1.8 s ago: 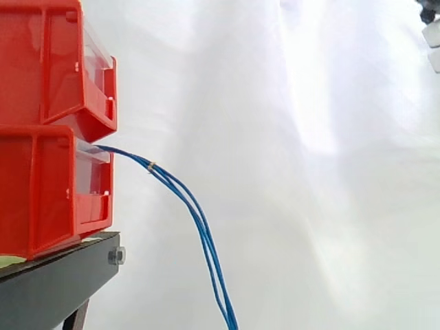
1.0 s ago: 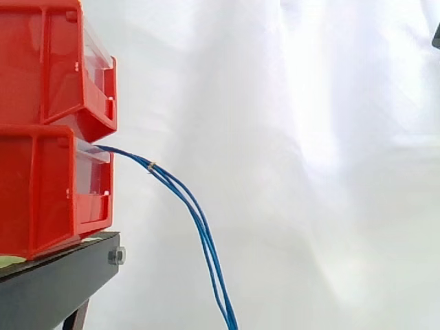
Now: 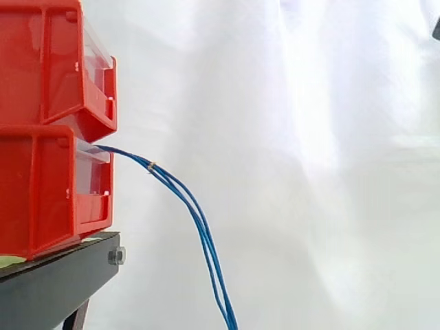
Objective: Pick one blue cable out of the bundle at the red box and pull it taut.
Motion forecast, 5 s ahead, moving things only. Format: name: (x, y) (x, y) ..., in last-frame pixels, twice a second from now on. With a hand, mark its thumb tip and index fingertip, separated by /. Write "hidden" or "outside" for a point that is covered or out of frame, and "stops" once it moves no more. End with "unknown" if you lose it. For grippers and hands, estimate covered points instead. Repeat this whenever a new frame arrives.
five-fingered robot hand: outside outside (439, 3)/(385, 34) (418, 24)/(354, 67) (391, 50)/(315, 109) (365, 56)/(291, 115) (335, 63)/(270, 117) (296, 89)/(237, 147) (257, 115)/(203, 177) (237, 122)/(177, 180) (218, 145)/(158, 186)

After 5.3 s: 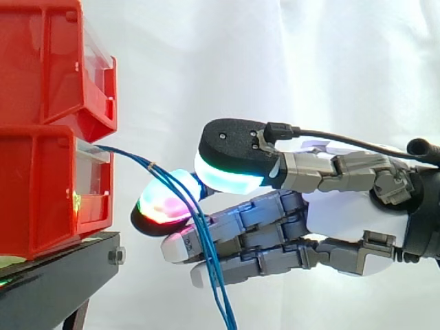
blue cable: (197, 205) (200, 204) (197, 205) (194, 205) (190, 206) (190, 205) (188, 207) (185, 208) (187, 204) (199, 195) (196, 200)
blue cable: (191, 208) (197, 206) (194, 206) (191, 206) (188, 207) (188, 207) (186, 209) (183, 210) (185, 205) (197, 197) (194, 202)
blue cable: (190, 210) (197, 208) (193, 208) (190, 209) (187, 209) (187, 209) (185, 211) (182, 211) (183, 207) (195, 199) (192, 203)
five-fingered robot hand: (208, 173)/(153, 192) (203, 166)/(165, 186) (194, 163)/(156, 185) (184, 161)/(147, 184) (174, 158)/(138, 184) (170, 157)/(137, 183) (166, 170)/(135, 192) (158, 179)/(129, 198) (149, 161)/(124, 184) (151, 152)/(126, 172) (154, 159)/(130, 179)

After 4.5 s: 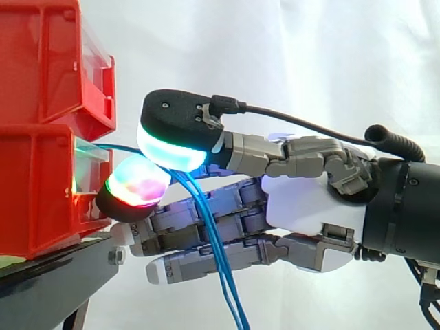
blue cable: (199, 195) (196, 200) (193, 205) (190, 210) (192, 207) (194, 204) (196, 201) (207, 190) (218, 179) (225, 177) (231, 177)
blue cable: (197, 197) (194, 202) (191, 206) (188, 211) (190, 209) (191, 206) (192, 204) (203, 193) (215, 183) (221, 179) (227, 178)
blue cable: (195, 199) (192, 203) (190, 207) (187, 212) (188, 210) (189, 208) (190, 206) (200, 196) (211, 185) (218, 183) (224, 183)
five-fingered robot hand: (151, 152)/(126, 172) (154, 159)/(130, 179) (157, 167)/(133, 186) (161, 174)/(137, 192) (161, 172)/(139, 188) (161, 171)/(141, 183) (161, 168)/(140, 180) (175, 163)/(155, 175) (190, 157)/(171, 170) (195, 154)/(175, 167) (196, 153)/(176, 167)

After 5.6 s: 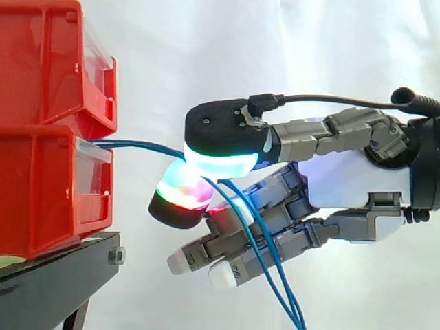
blue cable: (227, 185) (220, 189) (220, 191) (215, 191) (214, 190) (214, 190) (212, 190) (211, 190) (210, 190) (212, 190) (213, 190)
blue cable: (221, 190) (208, 190) (209, 192) (209, 192) (208, 192) (207, 191) (206, 191) (204, 191) (203, 190) (206, 190) (208, 190)
five-fingered robot hand: (201, 165)/(181, 173) (206, 176)/(181, 172) (208, 179)/(182, 175) (208, 174)/(184, 176) (205, 170)/(186, 176) (203, 165)/(188, 177) (208, 171)/(190, 178) (213, 176)/(192, 179) (218, 182)/(193, 181) (214, 175)/(197, 182) (211, 172)/(199, 183)

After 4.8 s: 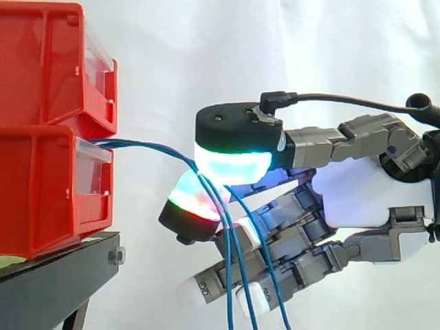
blue cable: (228, 187) (227, 189) (227, 190) (229, 189) (227, 188) (229, 188) (226, 188) (241, 177) (250, 169) (245, 170) (240, 171)
blue cable: (214, 190) (213, 191) (212, 191) (213, 191) (214, 190) (216, 190) (213, 190) (222, 178) (226, 170) stops
blue cable: (208, 190) (207, 190) (205, 191) (206, 191) (208, 190) (209, 190) (207, 190) (216, 178) (189, 188) (170, 202) (171, 203)
five-fingered robot hand: (211, 171)/(199, 183) (212, 175)/(200, 184) (216, 177)/(202, 186) (218, 175)/(202, 186) (212, 172)/(203, 186) (213, 173)/(204, 185) (214, 175)/(204, 184) (221, 158)/(206, 169) (221, 141)/(209, 160) (218, 141)/(210, 161) (219, 148)/(211, 163)

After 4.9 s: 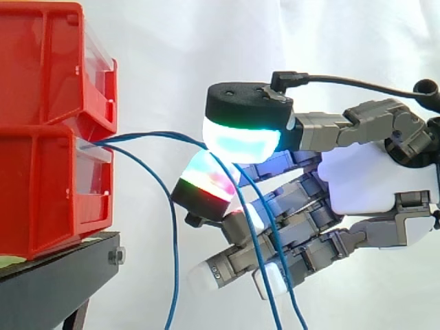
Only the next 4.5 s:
blue cable: (241, 171) (240, 173) (243, 175) (244, 173) (244, 174) (244, 174) (239, 192) (249, 213) (271, 201) (292, 178)
blue cable: (226, 169) (224, 173) (212, 174) (203, 178) (200, 179) (198, 180) (194, 189) (198, 194) (210, 187) (227, 176)
five-fingered robot hand: (219, 146)/(210, 162) (221, 154)/(212, 167) (232, 179)/(215, 169) (225, 148)/(215, 169) (221, 147)/(215, 170) (221, 151)/(217, 171) (232, 180)/(229, 199) (261, 210)/(257, 227) (288, 196)/(285, 213) (313, 173)/(308, 190)

